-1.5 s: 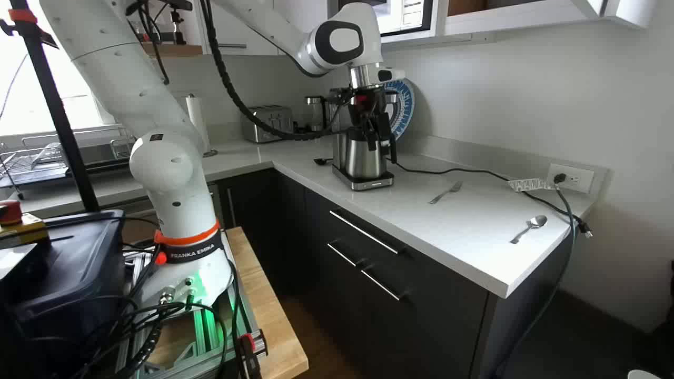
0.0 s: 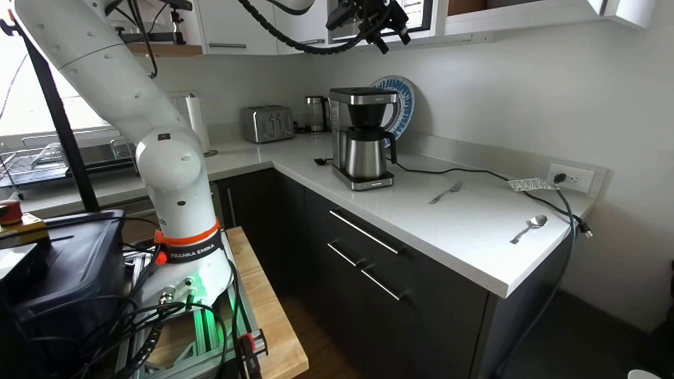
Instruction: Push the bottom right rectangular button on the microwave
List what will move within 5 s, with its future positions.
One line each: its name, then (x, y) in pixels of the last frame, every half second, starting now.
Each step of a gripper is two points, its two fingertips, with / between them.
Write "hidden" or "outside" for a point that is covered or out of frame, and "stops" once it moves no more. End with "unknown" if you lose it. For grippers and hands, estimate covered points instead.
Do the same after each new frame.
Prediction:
robot gripper: (385, 53)/(408, 43) (377, 28)/(400, 16) (375, 20)/(395, 12) (382, 16)/(395, 14) (394, 16)/(400, 15) (405, 18)/(408, 16) (402, 20)/(405, 18) (401, 21)/(404, 19) (406, 23)/(409, 21) (414, 20)/(417, 18) (414, 19)/(417, 17)

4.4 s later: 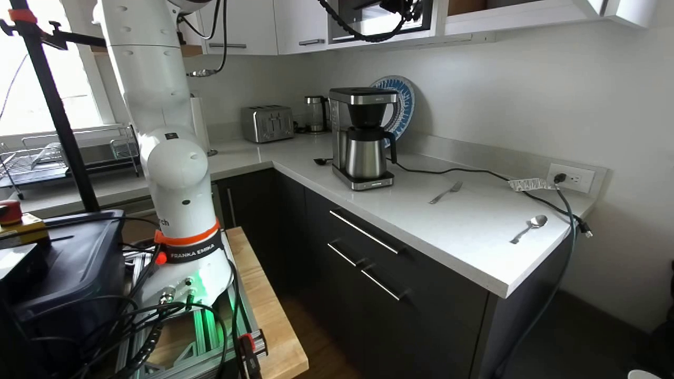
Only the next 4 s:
robot gripper: (414, 20)/(417, 18) (414, 19)/(417, 17) (416, 19)/(420, 17) (419, 17)/(422, 15) (415, 21)/(419, 18) (400, 23)/(403, 21) (372, 21)/(376, 19) (347, 14)/(350, 12) (328, 4)/(331, 2)

